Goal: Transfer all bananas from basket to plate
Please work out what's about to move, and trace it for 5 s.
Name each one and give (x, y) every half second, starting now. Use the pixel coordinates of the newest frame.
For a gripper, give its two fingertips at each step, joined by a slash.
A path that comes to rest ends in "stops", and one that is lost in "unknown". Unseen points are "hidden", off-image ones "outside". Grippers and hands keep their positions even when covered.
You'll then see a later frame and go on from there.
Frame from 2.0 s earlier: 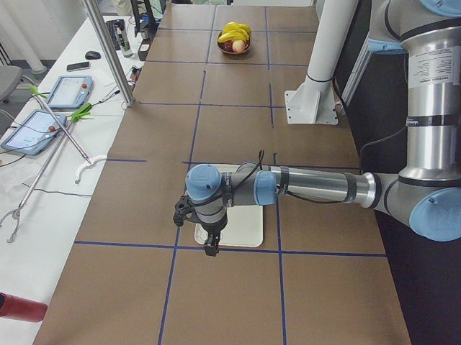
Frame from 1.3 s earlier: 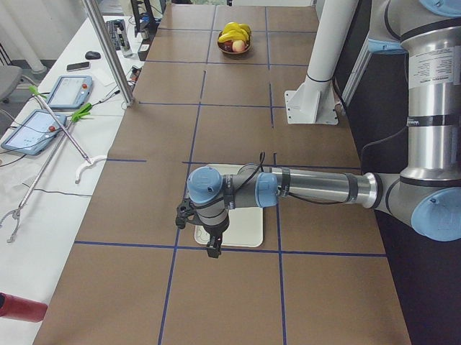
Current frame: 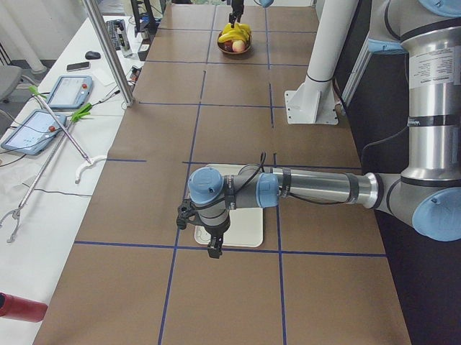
large yellow banana: (231, 27) (229, 24) (228, 21) (226, 20) (223, 31) (220, 41) (219, 47) hidden hidden (228, 75) (228, 75)
robot's left gripper: (219, 253)/(225, 227) (219, 253)/(225, 227) (219, 253)/(225, 227) (217, 250)/(224, 224) (202, 227)/(213, 204) (192, 189)/(199, 167) (204, 137)/(204, 116) (218, 102)/(212, 84) (220, 87)/(210, 72) (223, 82)/(212, 68) (227, 80)/(217, 66)
robot's right gripper: (232, 27)/(238, 22) (234, 29)/(238, 25) (233, 27)/(236, 24) (227, 17)/(229, 15) (221, 24)/(222, 21) (223, 39)/(223, 38) (225, 51)/(225, 52) (229, 64)/(229, 64) (233, 70)/(233, 70) (236, 72)/(236, 72) (238, 72)/(237, 73)

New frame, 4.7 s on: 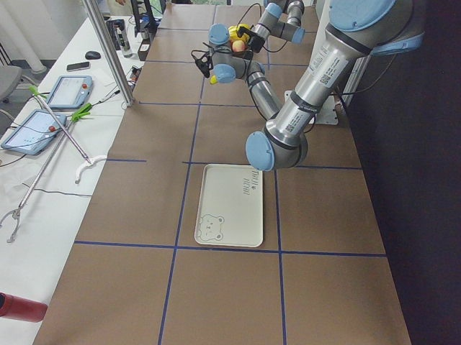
large yellow banana: (228, 75) (228, 75) (227, 77) (225, 83) (222, 99) (219, 137) (222, 179) (222, 197) (221, 214) (221, 230) (221, 230)
robot's left gripper: (225, 81)/(214, 67) (228, 80)/(219, 67) (226, 77)/(222, 71) (225, 78)/(221, 72) (216, 100)/(212, 94) (214, 142)/(210, 136) (217, 186)/(214, 180) (216, 225)/(213, 218) (216, 234)/(212, 222) (211, 225)/(205, 203) (209, 222)/(203, 200)
robot's right gripper: (237, 72)/(237, 73) (238, 72)/(238, 73) (238, 72)/(238, 73) (240, 69)/(240, 71) (233, 63)/(234, 62) (226, 52)/(226, 46) (226, 35)/(224, 29) (230, 27)/(227, 20) (230, 26)/(227, 19) (235, 25)/(232, 18) (243, 26)/(239, 20)

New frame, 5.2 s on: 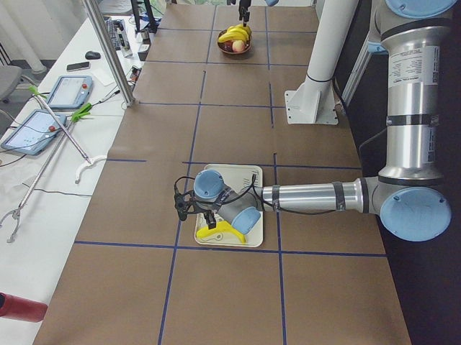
curved yellow banana: (241, 28) (240, 28) (240, 28) (238, 26) (230, 21) (222, 16) (216, 24) (210, 38) (216, 54) (221, 67) (223, 72)
robot's left gripper: (209, 222)/(203, 200) (210, 223)/(204, 201) (210, 223)/(204, 201) (210, 223)/(204, 201) (209, 222)/(203, 200) (208, 219)/(203, 196) (199, 196)/(199, 174) (195, 148)/(192, 128) (210, 106)/(201, 88) (215, 90)/(205, 75) (219, 85)/(208, 70)
robot's right gripper: (244, 26)/(240, 20) (243, 28)/(240, 22) (243, 29)/(240, 25) (242, 30)/(241, 27) (237, 23)/(236, 20) (227, 15)/(227, 12) (219, 23)/(218, 22) (218, 39)/(217, 38) (222, 53)/(221, 54) (225, 68)/(224, 68) (228, 77)/(228, 76)

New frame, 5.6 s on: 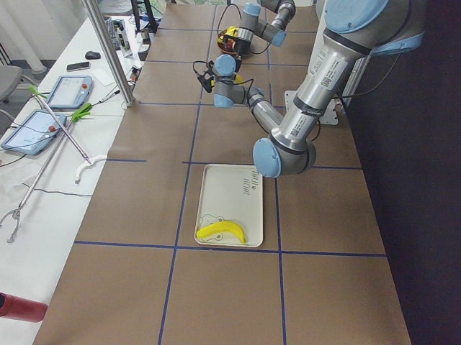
curved yellow banana: (226, 79) (225, 86) (223, 93) (221, 100) (221, 139) (219, 178) (218, 203) (218, 208) (218, 214) stops
robot's left gripper: (220, 85)/(211, 72) (218, 83)/(214, 77) (217, 84)/(213, 79) (212, 102)/(208, 97) (208, 142)/(205, 136) (213, 182)/(210, 176) (209, 212)/(206, 206) (209, 219)/(204, 207) (205, 196)/(199, 175) (202, 180)/(198, 158) (203, 177)/(199, 156)
robot's right gripper: (232, 79)/(231, 79) (232, 79)/(231, 79) (230, 74)/(229, 73) (223, 64)/(224, 63) (219, 56)/(218, 51) (219, 44)/(217, 38) (220, 38)/(217, 32) (221, 38)/(218, 32) (227, 34)/(224, 27) (238, 30)/(235, 24) (239, 29)/(239, 24)

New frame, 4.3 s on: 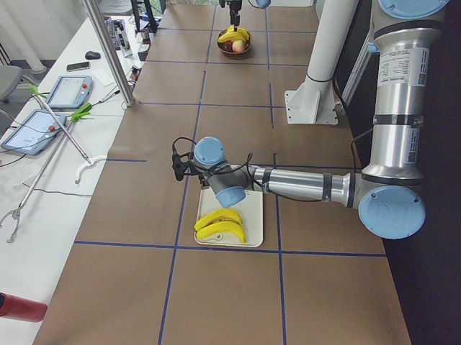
slender yellow banana: (236, 33) (236, 33) (236, 33) (236, 33) (235, 33) (233, 32) (226, 36) (218, 40) (216, 48) (219, 60) (223, 71)
robot's left gripper: (202, 182)/(198, 161) (202, 178)/(199, 156) (203, 177)/(199, 156) (203, 177)/(199, 155) (203, 177)/(199, 156) (203, 177)/(199, 155) (204, 165)/(202, 144) (206, 130)/(206, 110) (212, 102)/(208, 83) (217, 86)/(210, 69) (218, 80)/(210, 63)
robot's right gripper: (234, 31)/(231, 25) (239, 29)/(239, 24) (240, 30)/(240, 26) (240, 34)/(240, 29) (240, 35)/(240, 31) (237, 30)/(237, 28) (228, 21)/(227, 20) (223, 32)/(221, 31) (222, 49)/(220, 48) (226, 66)/(224, 65) (230, 72)/(228, 72)

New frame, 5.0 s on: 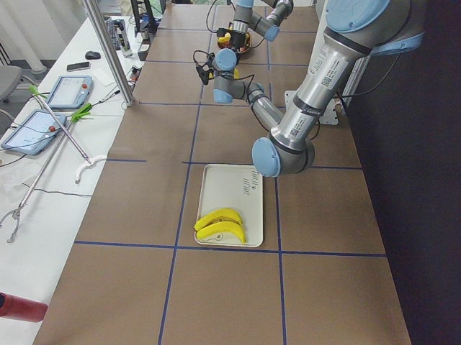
slender yellow banana: (223, 72) (225, 72) (226, 76) (225, 85) (224, 95) (211, 137) (213, 166) (217, 195) (216, 203) stops
robot's left gripper: (218, 80)/(210, 63) (219, 79)/(212, 64) (217, 77)/(213, 69) (216, 77)/(213, 72) (213, 96)/(211, 90) (205, 141)/(203, 135) (211, 183)/(210, 177) (214, 202)/(212, 196) (203, 214)/(201, 196) (200, 193)/(197, 173) (204, 174)/(201, 155)
robot's right gripper: (230, 72)/(228, 72) (232, 74)/(230, 73) (232, 73)/(230, 72) (234, 67)/(230, 66) (232, 53)/(229, 51) (227, 43)/(226, 38) (228, 34)/(224, 28) (228, 33)/(225, 26) (228, 33)/(225, 26) (232, 32)/(229, 25) (234, 33)/(231, 26)

